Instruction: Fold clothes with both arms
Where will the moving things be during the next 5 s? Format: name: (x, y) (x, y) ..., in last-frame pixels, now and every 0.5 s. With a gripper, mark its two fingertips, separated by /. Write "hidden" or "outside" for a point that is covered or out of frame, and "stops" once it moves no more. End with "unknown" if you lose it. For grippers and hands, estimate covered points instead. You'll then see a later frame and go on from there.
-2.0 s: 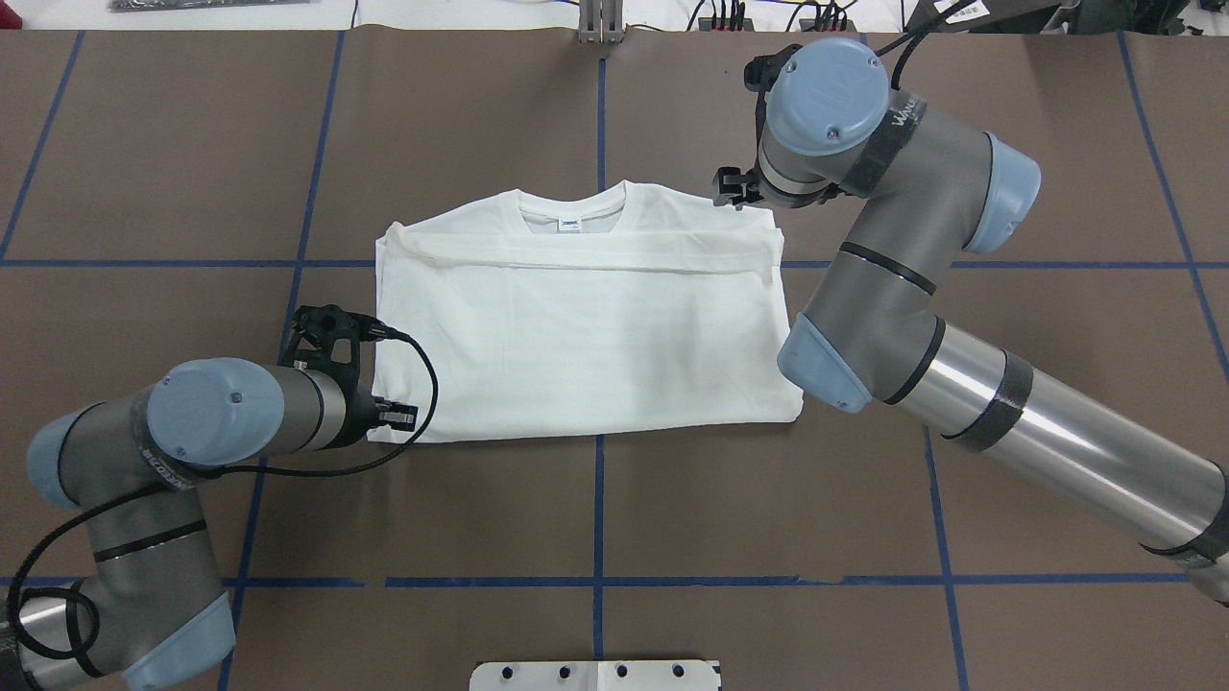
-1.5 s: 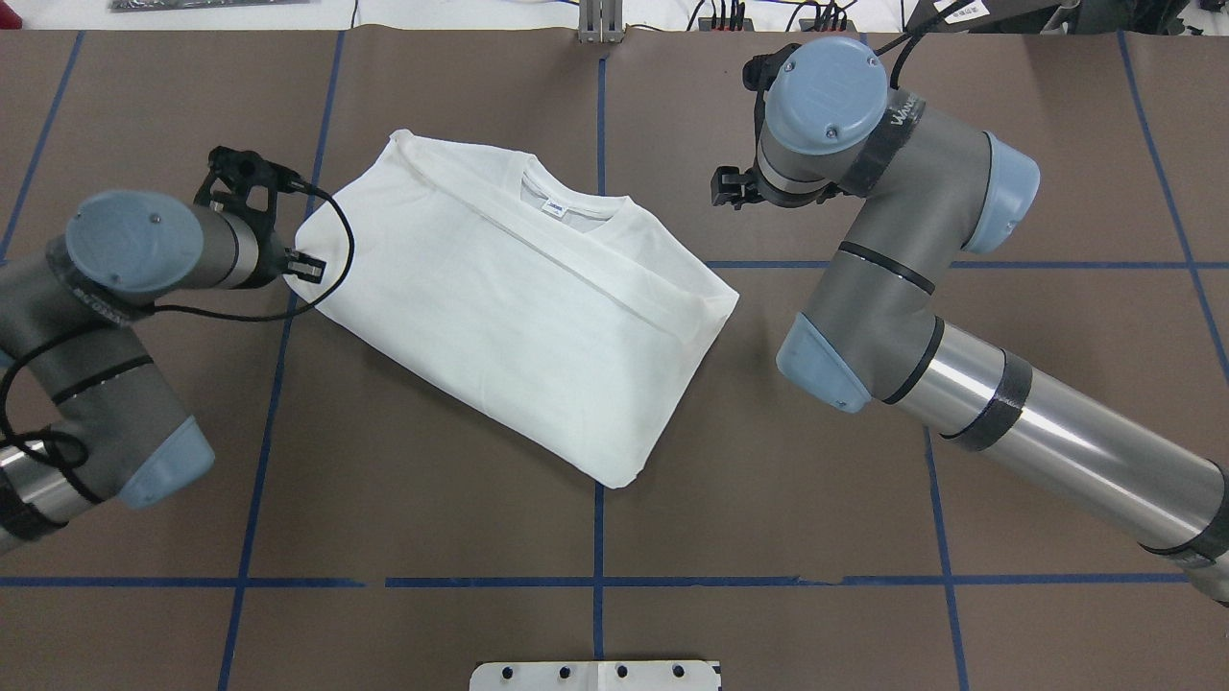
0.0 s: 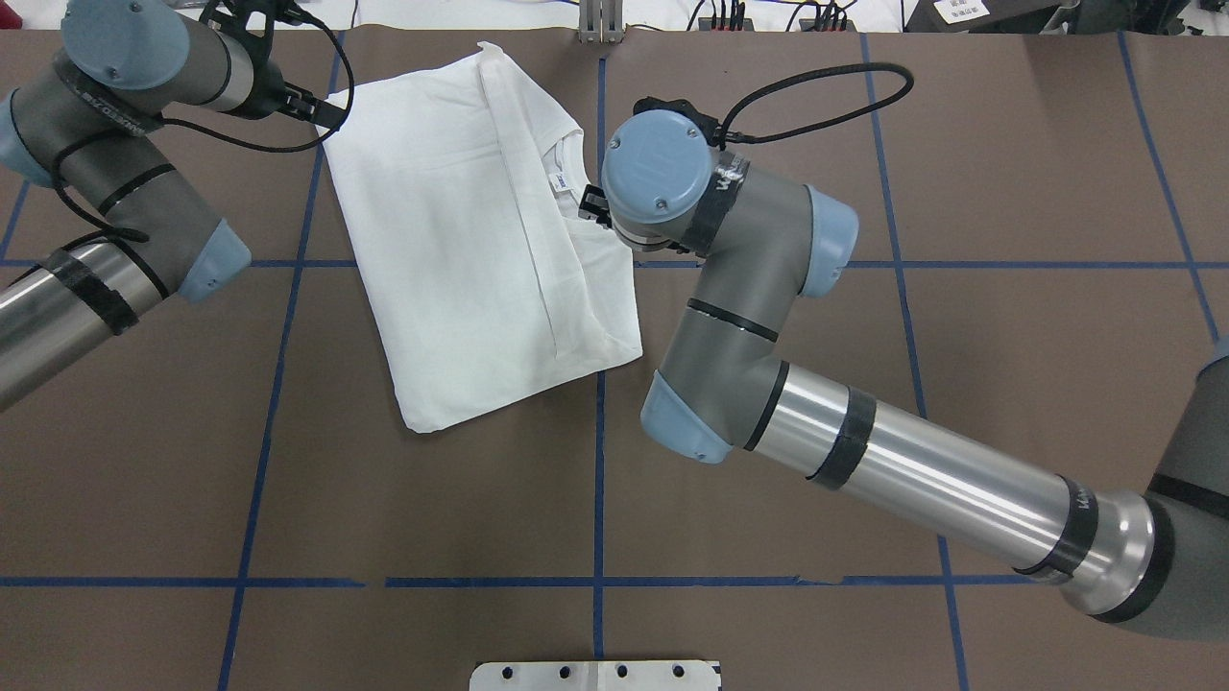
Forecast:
white T-shirt: (480, 242) (480, 242) (480, 242) (480, 242) (482, 243) (483, 243) (502, 261) (535, 293) (567, 324) (582, 338) (582, 338)
robot's right gripper: (610, 224)/(678, 246) (587, 260)/(642, 282) (596, 282)/(642, 297) (601, 293)/(642, 306) (610, 300)/(637, 308) (617, 302)/(620, 303) (660, 313)/(663, 314) (694, 395)/(697, 396) (675, 431)/(700, 436) (652, 346)/(726, 354) (613, 286)/(685, 296)

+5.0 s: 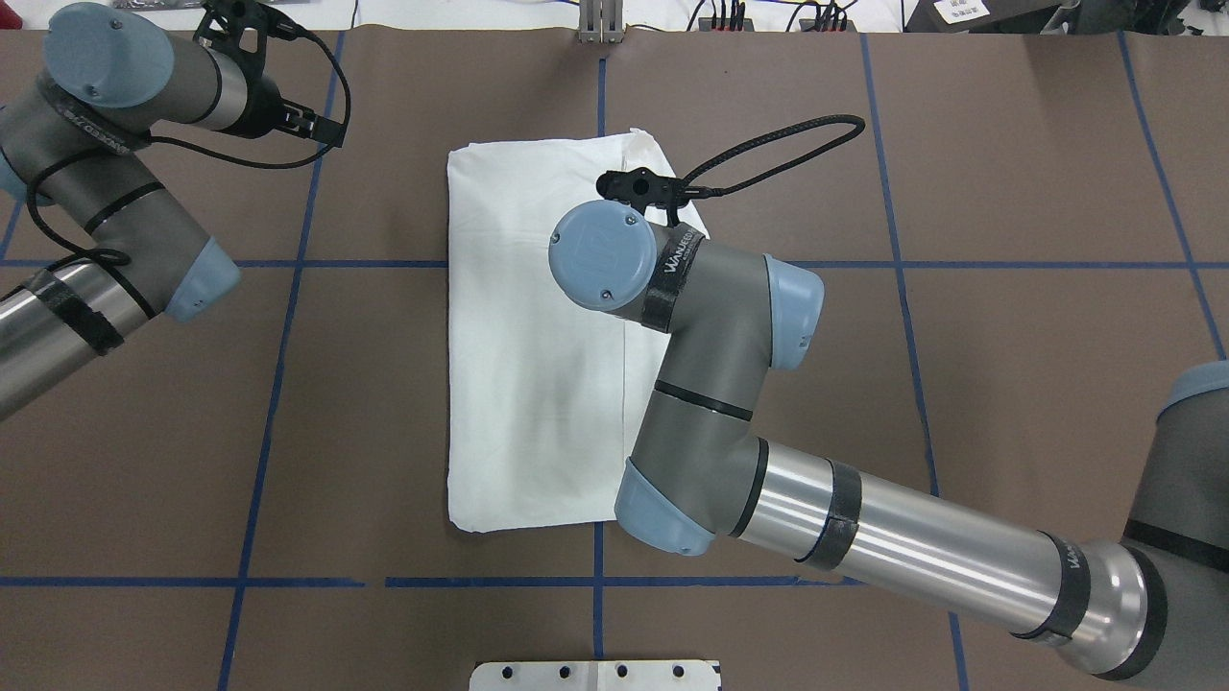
robot's left gripper: (278, 112)/(340, 136) (265, 124)/(327, 149) (260, 127)/(323, 152) (260, 127)/(322, 152) (261, 128)/(324, 151) (268, 134)/(331, 155) (274, 134)/(337, 155) (318, 185)/(380, 199) (371, 328)/(438, 331) (429, 468)/(501, 464) (461, 497)/(531, 490)
robot's right gripper: (611, 291)/(683, 300) (594, 393)/(666, 386) (603, 464)/(668, 443) (637, 487)/(694, 461) (689, 474)/(723, 456) (762, 465)/(803, 442) (739, 436)/(800, 407) (699, 393)/(777, 378) (741, 401)/(816, 396) (764, 405)/(837, 403) (764, 405)/(837, 403)

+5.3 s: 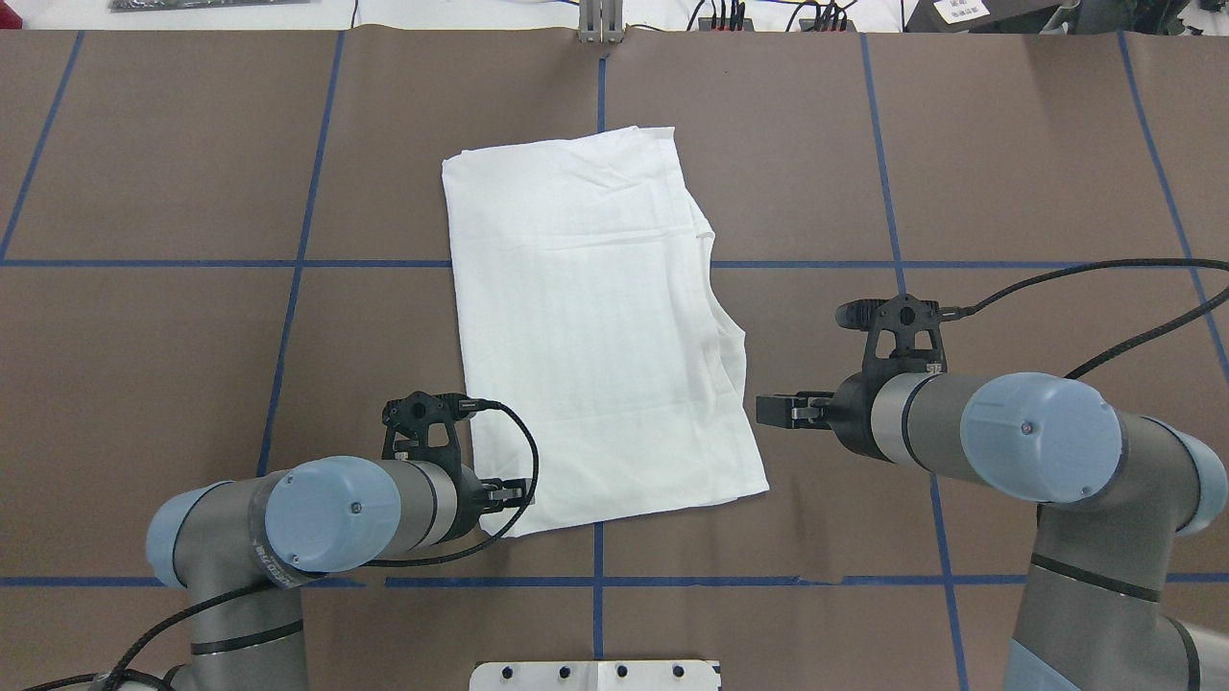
robot's left gripper: (469, 496)/(528, 491) (481, 495)/(519, 492) (501, 491)/(504, 491) stops
robot's right gripper: (763, 404)/(836, 403) (763, 405)/(836, 403) (764, 401)/(837, 406) (734, 413)/(801, 443) (697, 436)/(750, 477) (694, 447)/(744, 492) (687, 460)/(731, 502) (674, 463)/(714, 500) (671, 461)/(700, 488) (692, 473)/(694, 475) (692, 476)/(695, 478)

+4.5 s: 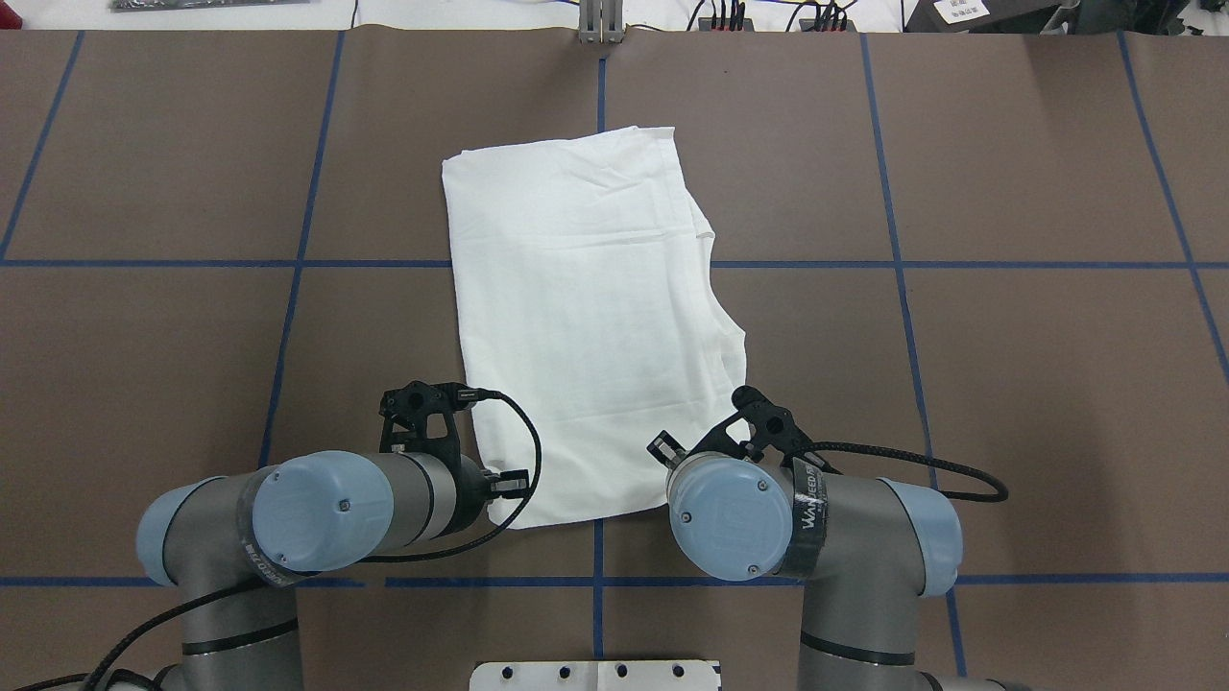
white T-shirt: (593, 336) (595, 359) (597, 377) (592, 345) (587, 313) (568, 286) (558, 260) (556, 246) stops
robot's left gripper: (506, 482)/(507, 482) (504, 485)/(506, 485) (499, 504)/(500, 504) (475, 428)/(476, 428) (460, 297)/(461, 297) (452, 216)/(453, 216) (463, 169)/(464, 169) (461, 150)/(465, 151) (404, 170)/(461, 179) (440, 216)/(505, 224) (439, 164)/(503, 169)
robot's right gripper: (692, 473)/(694, 475) (692, 476)/(695, 478) (708, 503)/(711, 505) (698, 452)/(701, 454) (666, 342)/(669, 344) (629, 246)/(631, 248) (620, 204)/(622, 206) (629, 180)/(642, 187) (613, 154)/(672, 184) (618, 155)/(683, 187) (619, 157)/(684, 189)

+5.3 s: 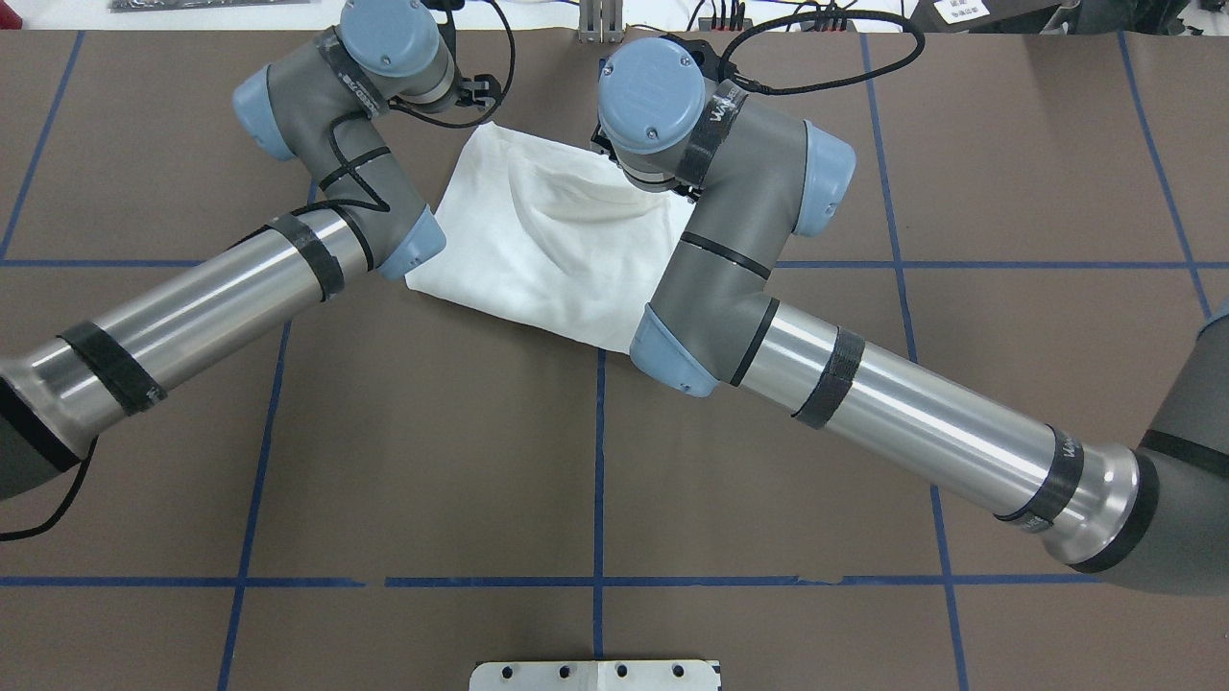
robot's left gripper: (414, 99)/(478, 102) (364, 39)/(431, 46) (329, 65)/(396, 78) (325, 67)/(391, 80) (318, 73)/(385, 87) (319, 75)/(385, 88) (311, 83)/(378, 97) (271, 111)/(340, 130) (71, 103)/(143, 143) outside outside
robot's right gripper: (625, 164)/(690, 195) (611, 176)/(673, 210) (603, 162)/(647, 203) (613, 170)/(645, 204) (630, 185)/(631, 186) (656, 173)/(656, 173) (649, 150)/(670, 162) (656, 118)/(722, 135) (830, 106)/(911, 101) (1121, 155)/(1205, 131) outside

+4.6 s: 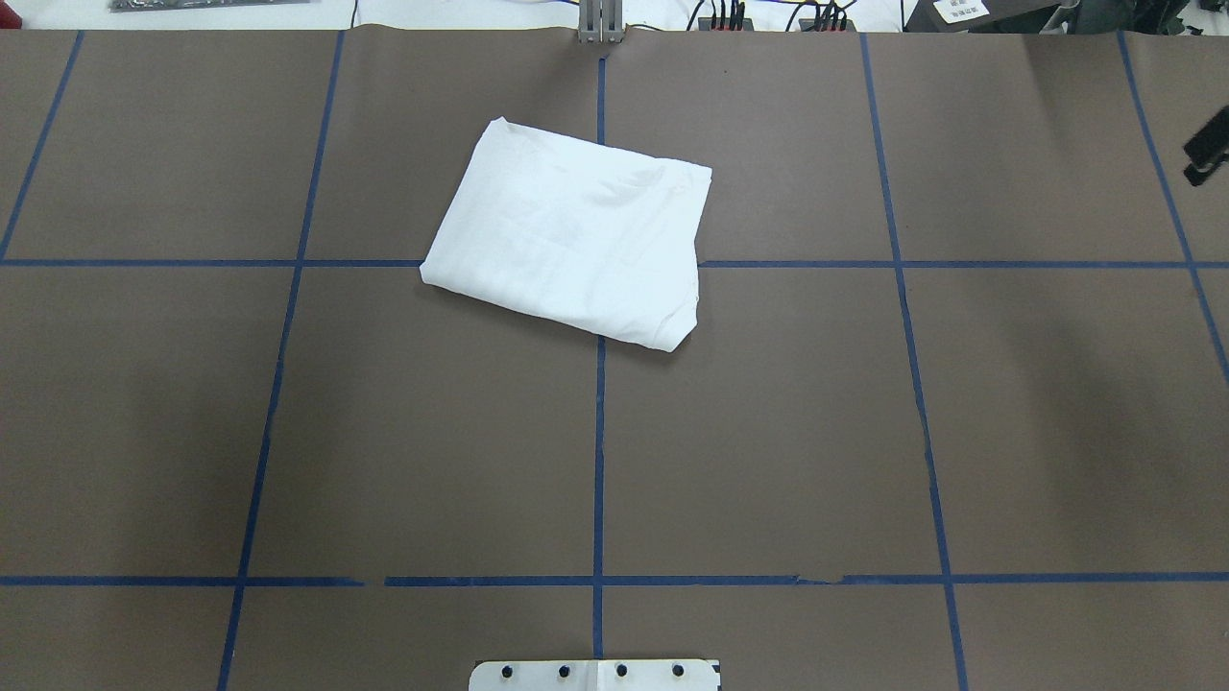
robot's right gripper: (1192, 181)/outside outside outside outside stops

